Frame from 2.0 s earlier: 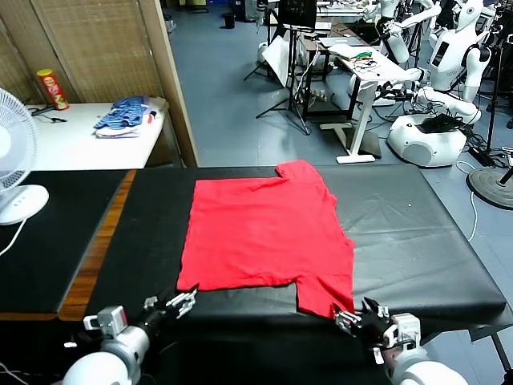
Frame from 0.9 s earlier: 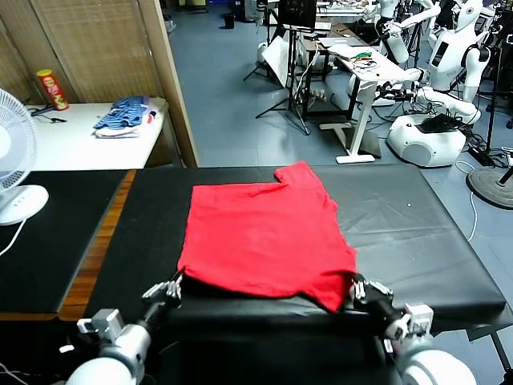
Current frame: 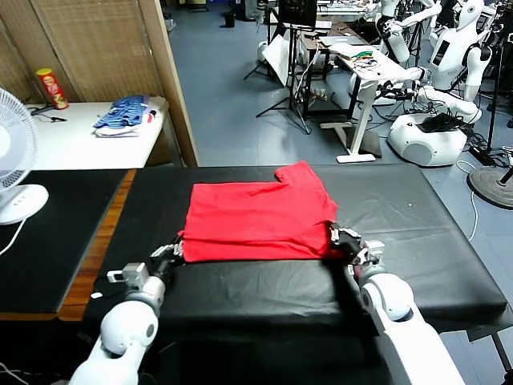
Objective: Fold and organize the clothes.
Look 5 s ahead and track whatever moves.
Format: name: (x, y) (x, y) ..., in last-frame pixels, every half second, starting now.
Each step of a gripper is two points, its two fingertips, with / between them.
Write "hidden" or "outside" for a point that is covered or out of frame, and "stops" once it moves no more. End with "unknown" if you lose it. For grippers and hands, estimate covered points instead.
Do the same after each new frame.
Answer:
red T-shirt: (264, 217) (264, 218) (264, 221) (262, 230) (260, 242) (258, 251) (258, 251) (258, 251) (258, 251) (259, 248) (258, 255)
robot's left gripper: (184, 236)/(187, 235) (176, 256)/(202, 255) (184, 262)/(191, 261) (169, 280)/(172, 280) (149, 300)/(171, 302) (146, 239)/(177, 241) (168, 204)/(194, 203) (176, 208)/(200, 207) (189, 209)/(191, 209) (184, 201)/(186, 201) (176, 224)/(178, 224)
robot's right gripper: (335, 226)/(321, 228) (353, 246)/(331, 250) (344, 258)/(342, 259) (348, 290)/(346, 290) (365, 290)/(334, 297) (368, 200)/(337, 204) (334, 184)/(309, 186) (322, 193)/(301, 195) (309, 193)/(308, 193) (318, 186)/(316, 186) (328, 216)/(326, 216)

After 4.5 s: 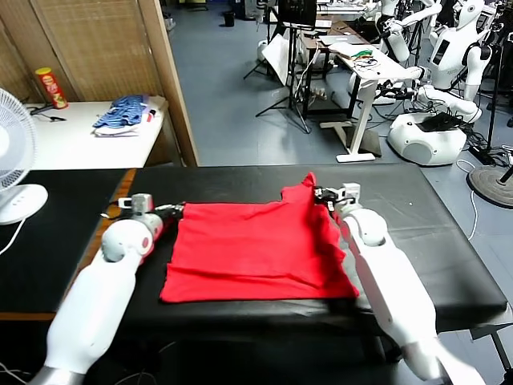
red T-shirt: (259, 248) (258, 255) (258, 262) (257, 269) (257, 269) (257, 269) (255, 265) (252, 263) (251, 263) (251, 263) (243, 263)
robot's left gripper: (184, 201)/(186, 201) (176, 224)/(178, 224) (173, 249)/(176, 249) (172, 263)/(175, 264) (157, 248)/(187, 251) (174, 243)/(199, 242) (183, 247)/(186, 246) (167, 235)/(180, 234) (155, 245)/(182, 241) (163, 265)/(181, 263) (171, 260)/(174, 260)
robot's right gripper: (318, 186)/(316, 186) (328, 216)/(326, 216) (333, 241)/(331, 242) (337, 258)/(328, 260) (360, 229)/(330, 234) (339, 229)/(316, 231) (325, 232)/(322, 232) (334, 231)/(315, 232) (341, 229)/(312, 233) (337, 227)/(308, 232) (336, 225)/(307, 230)

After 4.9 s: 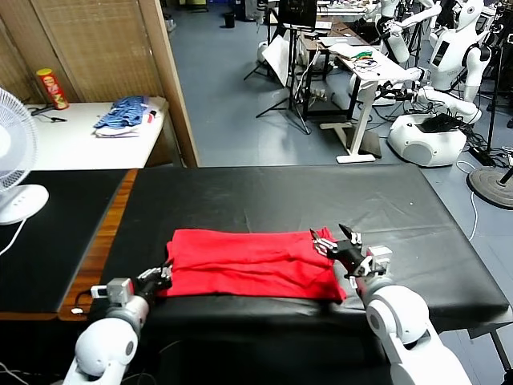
red T-shirt: (251, 264) (212, 261) (218, 262) (223, 262) (226, 262) (229, 262) (230, 261) (230, 261) (203, 257) (170, 252) (137, 247)
robot's left gripper: (174, 261)/(176, 261) (124, 249)/(127, 250) (162, 252)/(165, 253) (237, 249)/(240, 249) (253, 243)/(256, 243) (242, 245)/(262, 243) (176, 244)/(205, 243) (174, 256)/(198, 247) (187, 263)/(203, 252) (187, 256)/(189, 255) (108, 231)/(111, 232)
robot's right gripper: (336, 226)/(307, 230) (335, 226)/(306, 231) (340, 233)/(310, 237) (343, 235)/(313, 239) (341, 235)/(311, 239) (322, 234)/(294, 241) (280, 239)/(254, 253) (276, 232)/(248, 244) (287, 218)/(258, 226) (311, 217)/(281, 223) (329, 223)/(299, 229)

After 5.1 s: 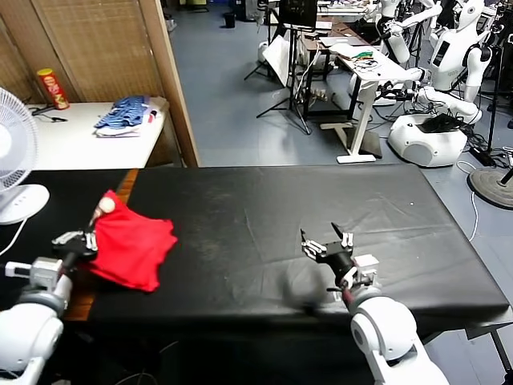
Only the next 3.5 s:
red T-shirt: (130, 245) (161, 257) (188, 266) (203, 265) (212, 261) (217, 258) stops
robot's left gripper: (95, 224)/(99, 224) (168, 247)/(171, 247) (225, 260)/(236, 262) (196, 253)/(227, 259) (176, 257)/(208, 261) (162, 255)/(195, 257) (156, 269)/(190, 273) (149, 297)/(185, 300)
robot's right gripper: (328, 225)/(297, 231) (333, 229)/(302, 235) (307, 247)/(279, 255) (262, 259)/(236, 265) (243, 248)/(241, 249) (285, 217)/(262, 233) (352, 250)/(317, 259) (392, 290)/(351, 293)

